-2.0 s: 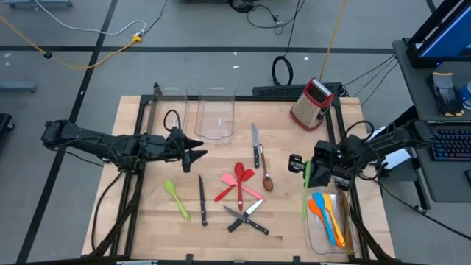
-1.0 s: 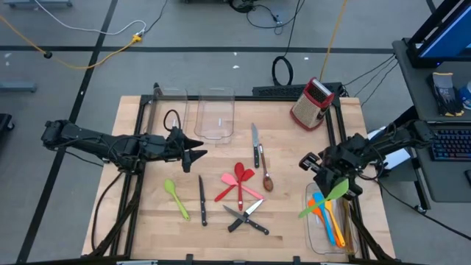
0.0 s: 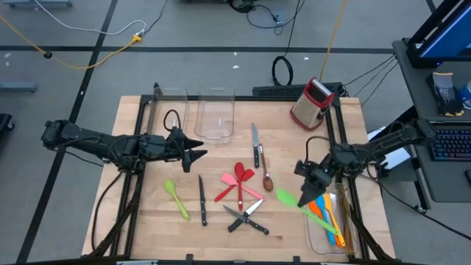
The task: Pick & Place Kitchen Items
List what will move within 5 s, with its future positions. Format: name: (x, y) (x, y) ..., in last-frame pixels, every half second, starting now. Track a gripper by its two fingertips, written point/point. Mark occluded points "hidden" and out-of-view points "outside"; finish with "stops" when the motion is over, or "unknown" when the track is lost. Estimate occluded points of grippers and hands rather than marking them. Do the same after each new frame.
green silicone spatula: (305, 210) (326, 222) (333, 220) (337, 217) (335, 214) (330, 215) (323, 216) (316, 217) (312, 218) stops
clear plastic container: (331, 219) (331, 219) (331, 219) (331, 219) (331, 219) (330, 219) (326, 220) (322, 222) (320, 223) stops
orange silicone spoon: (324, 221) (324, 221) (324, 221) (324, 221) (324, 221) (323, 222) (319, 223) (316, 225) stops
blue silicone spatula: (325, 217) (325, 217) (325, 217) (325, 217) (325, 217) (324, 217) (320, 219) (317, 221) stops
yellow silicone spatula: (333, 219) (333, 219) (333, 219) (333, 219) (333, 219) (333, 219) (329, 221) (325, 222) stops
robot's left gripper: (204, 143)/(208, 151) (204, 143)/(208, 151) (204, 143)/(208, 152) (204, 144)/(208, 152) (204, 144)/(207, 152) (204, 143)/(207, 152) (204, 144)/(207, 152) (204, 143)/(208, 152) (204, 143)/(208, 151) (205, 146)/(208, 155) (203, 156)/(206, 164)
robot's right gripper: (298, 206)/(298, 206) (318, 222)/(318, 222) (324, 217)/(324, 217) (332, 214)/(332, 214) (331, 210)/(331, 210) (326, 208)/(326, 208) (322, 205)/(323, 205) (321, 207)/(324, 207) (317, 215)/(319, 215) (319, 213)/(319, 213) (306, 190)/(306, 190)

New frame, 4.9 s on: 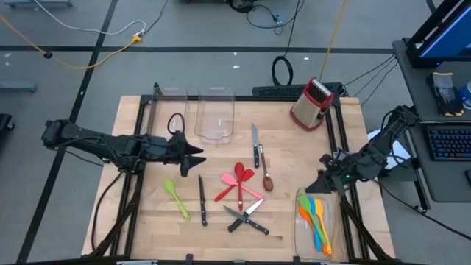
robot's left gripper: (204, 152)/(207, 160) (204, 165)/(209, 169) (205, 177)/(214, 178) (201, 188)/(211, 185) (198, 194)/(207, 190) (194, 193)/(204, 188) (177, 201)/(188, 197) (166, 203)/(177, 199) (169, 200)/(180, 196) (177, 196)/(178, 196) (175, 196)/(175, 196)
robot's right gripper: (306, 192)/(306, 192) (310, 185)/(310, 185) (320, 183)/(320, 183) (318, 183)/(318, 183) (307, 192)/(307, 192) (300, 173)/(300, 173) (309, 164)/(309, 164) stops

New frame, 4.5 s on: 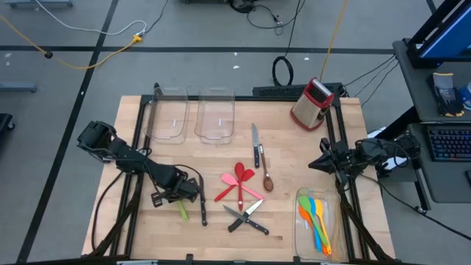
robot's left gripper: (177, 196)/(178, 196) (175, 196)/(175, 196) (175, 197)/(175, 197) (175, 193)/(175, 193) (172, 193)/(180, 190) (165, 187)/(177, 182) (170, 183)/(182, 179) (174, 182)/(181, 180) (174, 181)/(180, 179) (175, 181)/(179, 180) (173, 186)/(182, 184)

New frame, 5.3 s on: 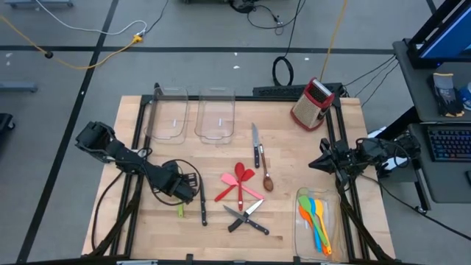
lime green spoon: (180, 195) (180, 195) (181, 194) (182, 194) (187, 193) (190, 198) (192, 201) (191, 201) (189, 199) (187, 196) (192, 179)
robot's left gripper: (173, 187)/(182, 186) (177, 186)/(181, 185) (180, 185)/(181, 185) (184, 186)/(185, 185) (188, 188)/(188, 188) (187, 198)/(191, 197) (186, 204)/(192, 203) (184, 203)/(185, 203) (188, 197)/(188, 197) (186, 196)/(186, 195) (191, 182)/(191, 182)

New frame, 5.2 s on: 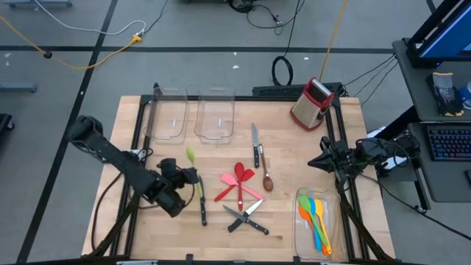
lime green spoon: (195, 171) (202, 153) (218, 136) (223, 108) (220, 93) (218, 94) (221, 102) (219, 111) (220, 117) (220, 120) (220, 122)
robot's left gripper: (195, 170)/(196, 170) (206, 153)/(206, 153) (221, 136)/(222, 136) (228, 108)/(228, 108) (222, 90)/(222, 90) (220, 92)/(220, 92) (222, 99)/(222, 99) (219, 110)/(220, 110) (218, 117)/(218, 117) (217, 121)/(218, 121) (216, 120)/(220, 122)
robot's right gripper: (308, 164)/(308, 164) (308, 164)/(308, 164) (308, 164)/(308, 164) (308, 164)/(308, 164) (307, 157)/(307, 157) (306, 152)/(306, 152) stops

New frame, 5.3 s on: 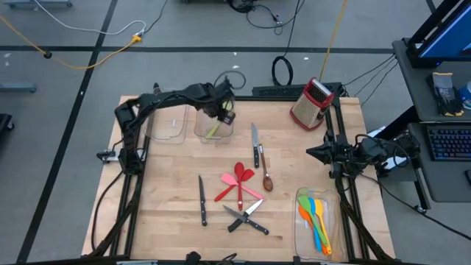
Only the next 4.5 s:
red silicone spoon: (240, 185) (240, 185) (240, 185) (240, 185) (240, 185) (240, 185) (240, 185) (239, 185) (241, 185) (241, 173)
robot's left gripper: (217, 114)/(223, 117) (229, 111)/(234, 113) (241, 153)/(247, 155) (242, 182)/(249, 184) (240, 189)/(247, 190) (237, 193)/(244, 195) (238, 194)/(245, 195) (235, 193)/(241, 194) (237, 193)/(239, 193) (241, 184)/(243, 184)

